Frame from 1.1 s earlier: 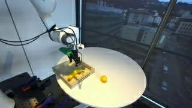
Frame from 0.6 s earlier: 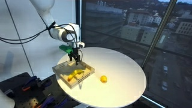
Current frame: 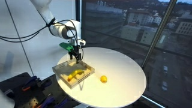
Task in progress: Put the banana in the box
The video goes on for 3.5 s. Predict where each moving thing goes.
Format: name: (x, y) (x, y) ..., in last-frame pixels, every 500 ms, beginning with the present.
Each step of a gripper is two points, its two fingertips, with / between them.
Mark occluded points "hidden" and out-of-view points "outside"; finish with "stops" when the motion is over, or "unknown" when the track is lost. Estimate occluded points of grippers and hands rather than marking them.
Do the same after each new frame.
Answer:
gripper: (77, 64)/(72, 60) (78, 62)/(72, 58) (78, 60)/(72, 56) (78, 58)/(72, 54) (79, 57)/(73, 53) (79, 55)/(74, 51) (77, 55)/(72, 51) (77, 54)/(72, 50)

